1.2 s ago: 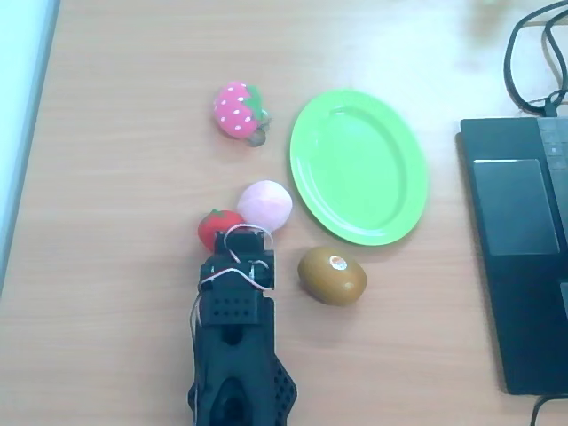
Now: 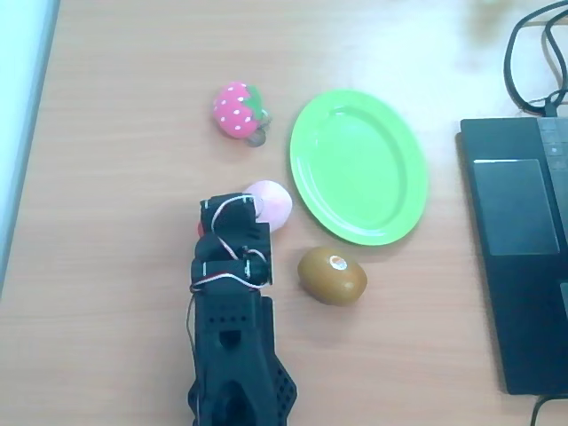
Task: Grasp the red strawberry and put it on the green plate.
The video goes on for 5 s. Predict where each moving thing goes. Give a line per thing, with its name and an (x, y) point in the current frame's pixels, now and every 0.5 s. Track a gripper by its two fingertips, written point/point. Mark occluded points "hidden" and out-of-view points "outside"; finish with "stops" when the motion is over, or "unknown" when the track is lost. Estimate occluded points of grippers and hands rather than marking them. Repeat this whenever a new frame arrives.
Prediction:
red strawberry: (221, 232) hidden hidden (222, 239) hidden hidden hidden hidden (244, 148) (304, 145) (346, 152)
gripper: (238, 205)/(238, 205) (232, 220)/(216, 162) (234, 242)/(196, 189) (238, 248)/(190, 206) (241, 246)/(195, 208) (243, 257)/(199, 219) (242, 256)/(223, 238) (240, 245)/(225, 228) (244, 147)/(233, 127) (305, 155)/(307, 134) (344, 159)/(353, 141)

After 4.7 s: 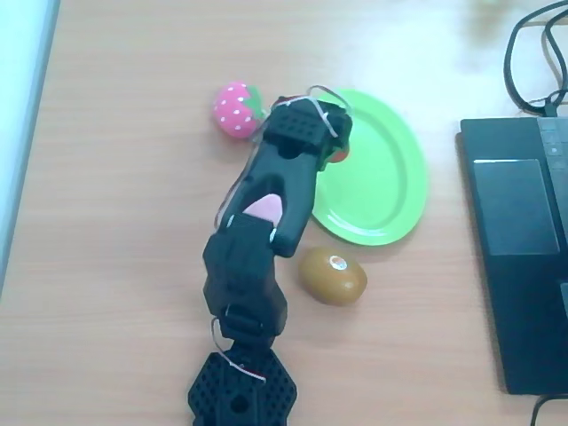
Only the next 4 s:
red strawberry: (328, 144) (358, 157) (371, 147) hidden (346, 115) stops
gripper: (323, 153)/(328, 133) (354, 166)/(364, 149) (361, 164)/(383, 127) (360, 164)/(384, 122) (321, 89)/(329, 56) (253, 105)/(253, 105) (252, 186)/(252, 186) (248, 229)/(248, 229) (246, 270)/(246, 270)

